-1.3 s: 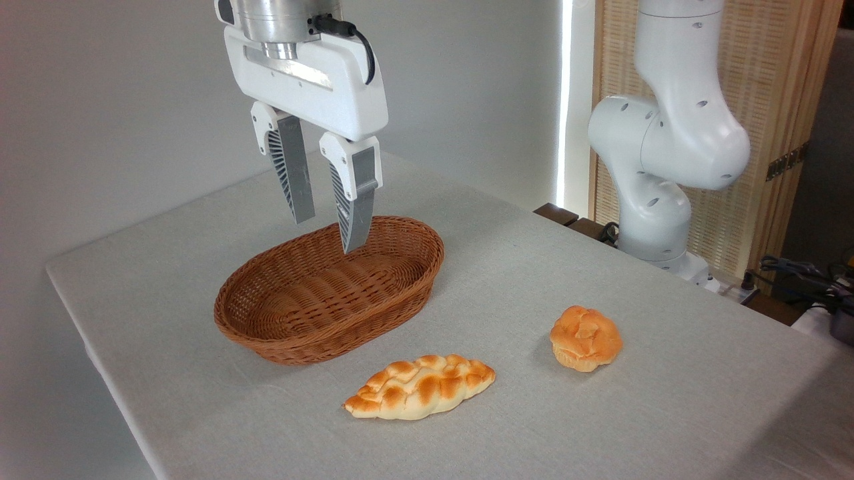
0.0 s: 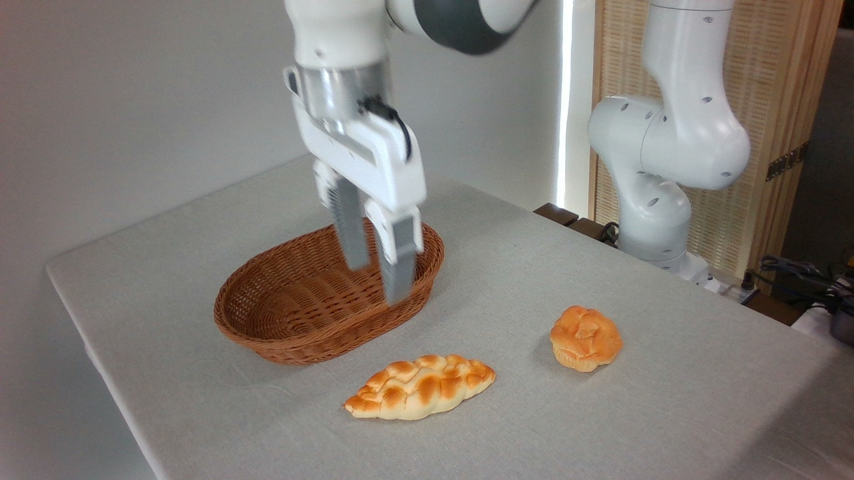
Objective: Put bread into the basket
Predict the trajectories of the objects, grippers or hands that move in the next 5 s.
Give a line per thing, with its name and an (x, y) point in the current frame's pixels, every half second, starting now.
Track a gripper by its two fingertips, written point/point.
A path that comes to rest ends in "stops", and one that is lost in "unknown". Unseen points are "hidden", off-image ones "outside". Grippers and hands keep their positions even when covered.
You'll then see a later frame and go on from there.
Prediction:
long braided bread: (420, 388) (420, 388) (420, 389) (415, 390) (406, 391) (388, 349) (364, 307) (337, 307) (310, 308) stops
robot gripper: (358, 267)/(399, 301) (419, 339)/(453, 379) (420, 360)/(454, 396) (419, 364)/(448, 395) (414, 366)/(434, 388) (396, 322)/(412, 337) (370, 278)/(386, 292) (339, 276)/(355, 288) (308, 273)/(323, 284) (302, 243)/(341, 270) (305, 234)/(354, 267)

